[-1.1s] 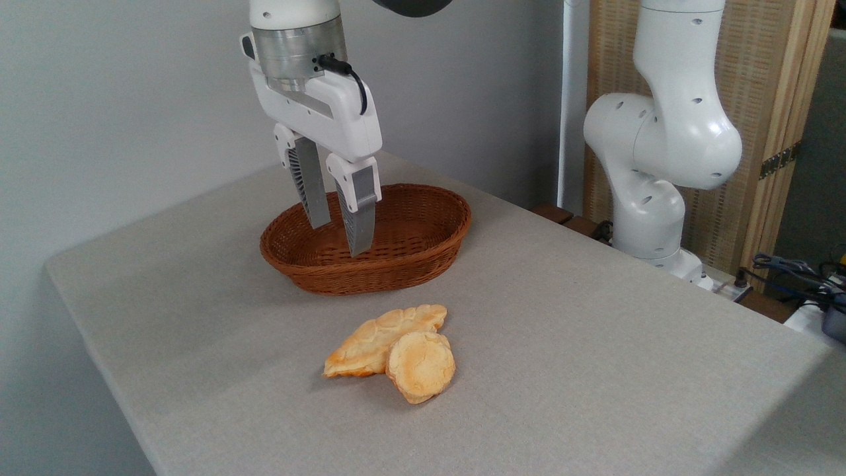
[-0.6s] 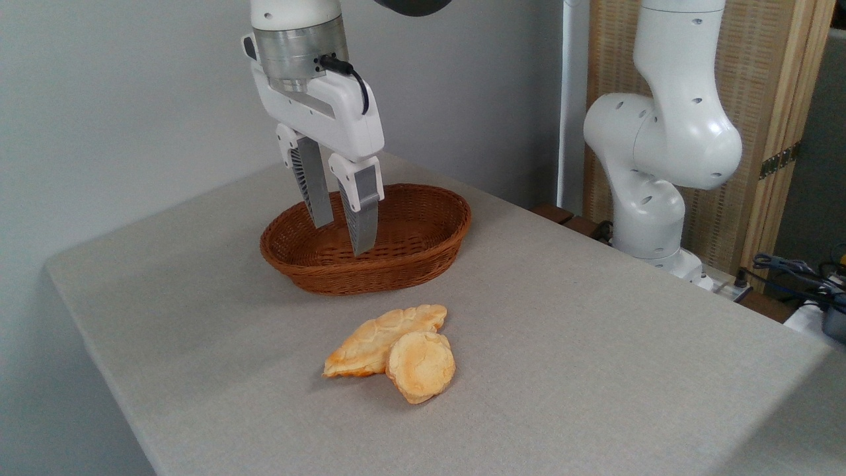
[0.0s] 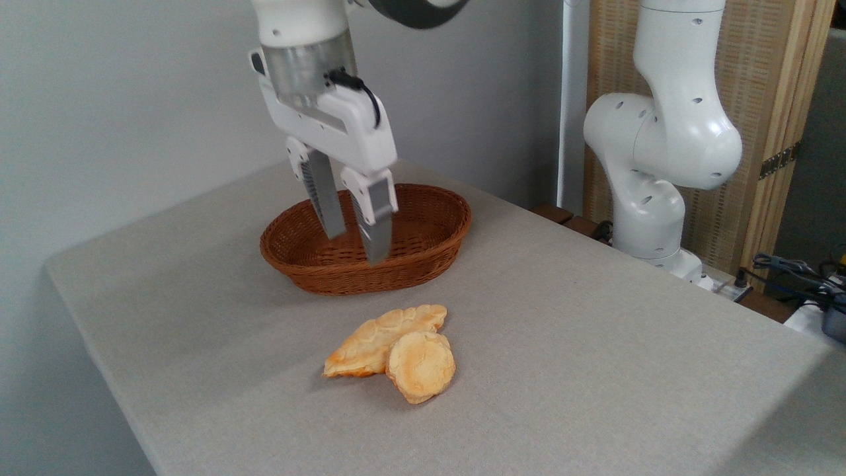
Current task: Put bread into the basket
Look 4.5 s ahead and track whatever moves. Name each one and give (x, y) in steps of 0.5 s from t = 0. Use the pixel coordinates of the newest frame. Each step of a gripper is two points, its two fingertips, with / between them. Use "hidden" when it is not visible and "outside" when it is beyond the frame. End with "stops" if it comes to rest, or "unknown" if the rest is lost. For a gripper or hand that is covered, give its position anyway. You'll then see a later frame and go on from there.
round bread bun: (420, 366) (420, 366) (420, 368) (419, 372) (416, 368) (389, 331) (352, 270) (331, 227) (351, 228) (367, 235)
robot gripper: (336, 237)/(378, 263) (390, 315)/(439, 349) (399, 342)/(446, 379) (403, 352)/(448, 389) (402, 350)/(440, 385) (377, 315)/(410, 347) (343, 255)/(369, 284) (323, 216)/(346, 241) (318, 210)/(343, 235) (299, 211)/(332, 237)

